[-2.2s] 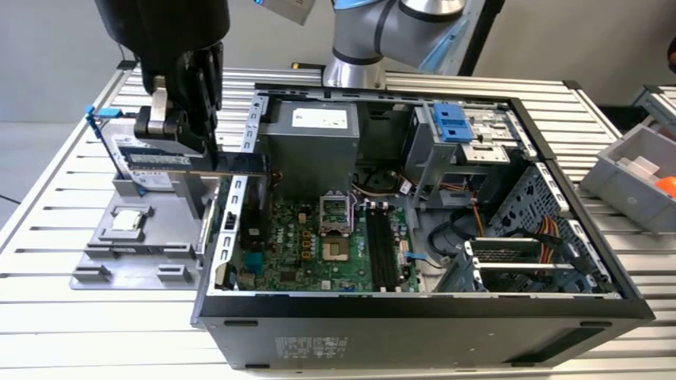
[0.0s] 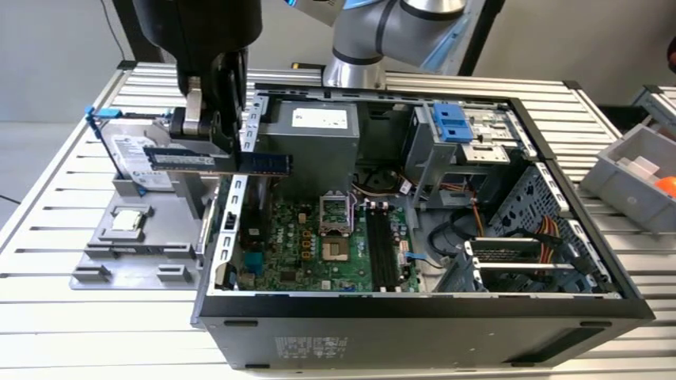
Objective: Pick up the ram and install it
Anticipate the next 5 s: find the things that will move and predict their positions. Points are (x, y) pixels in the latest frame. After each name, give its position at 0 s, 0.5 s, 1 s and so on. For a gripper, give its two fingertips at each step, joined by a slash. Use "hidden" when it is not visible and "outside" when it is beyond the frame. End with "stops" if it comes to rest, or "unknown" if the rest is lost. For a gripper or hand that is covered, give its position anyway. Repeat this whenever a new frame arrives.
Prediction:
blue RAM stick: (220, 161) (224, 162) (229, 163) (233, 163) (238, 163) (242, 163) (247, 163) (251, 163) (257, 163) (261, 163) (267, 163)
gripper: (231, 164)/(231, 164) (236, 165)/(236, 165) (240, 165)/(240, 165) (245, 165)/(245, 165) (249, 165)/(249, 165) (253, 165)/(253, 165) (258, 165)/(258, 165) (263, 165)/(263, 165) (267, 165)/(267, 165) (272, 165)/(272, 165) (276, 165)/(276, 165)

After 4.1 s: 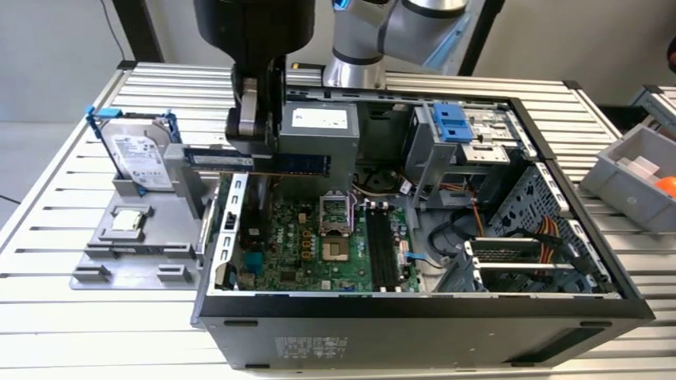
blue RAM stick: (258, 163) (262, 163) (268, 163) (276, 163) (282, 163) (288, 163) (294, 163) (300, 163) (306, 163) (313, 163) (318, 163)
gripper: (268, 165)/(268, 165) (272, 165)/(272, 165) (277, 165)/(277, 165) (285, 166)/(285, 166) (292, 166)/(292, 166) (299, 166)/(299, 166) (305, 166)/(305, 166) (311, 166)/(311, 166) (317, 166)/(317, 166) (322, 166)/(322, 166) (327, 167)/(327, 167)

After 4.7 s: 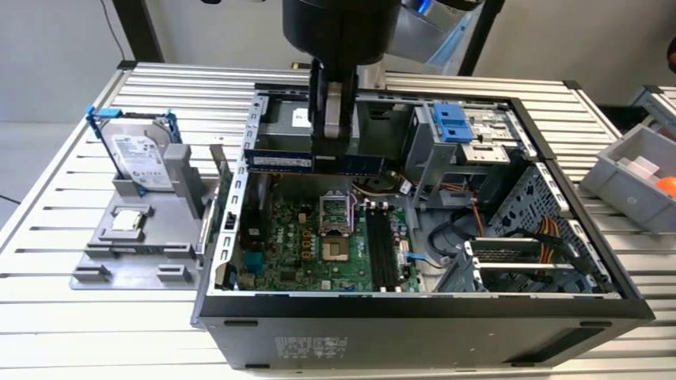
blue RAM stick: (315, 163) (319, 163) (324, 164) (328, 164) (332, 164) (338, 164) (345, 164) (354, 162) (365, 159) (372, 155) (377, 151)
gripper: (324, 167)/(324, 167) (329, 167)/(329, 167) (334, 167)/(334, 167) (338, 167)/(338, 167) (343, 168)/(343, 168) (347, 168)/(347, 168) (353, 168)/(353, 168) (361, 167)/(361, 167) (372, 163)/(372, 163) (378, 158)/(378, 158) (383, 155)/(383, 155)

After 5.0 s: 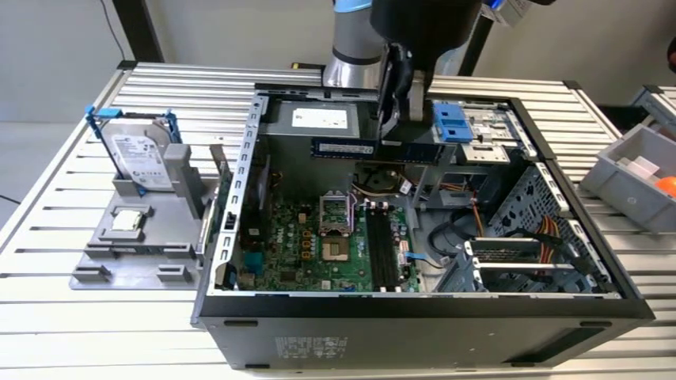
blue RAM stick: (377, 151) (383, 147) (388, 144) (393, 142) (397, 141) (404, 139) (409, 137) (415, 135) stops
gripper: (383, 155)/(383, 155) (389, 150)/(389, 150) (395, 148)/(395, 148) (398, 147)/(398, 147) (401, 147)/(401, 147) (408, 145)/(408, 145) (415, 141)/(415, 141) (419, 139)/(419, 139) stops

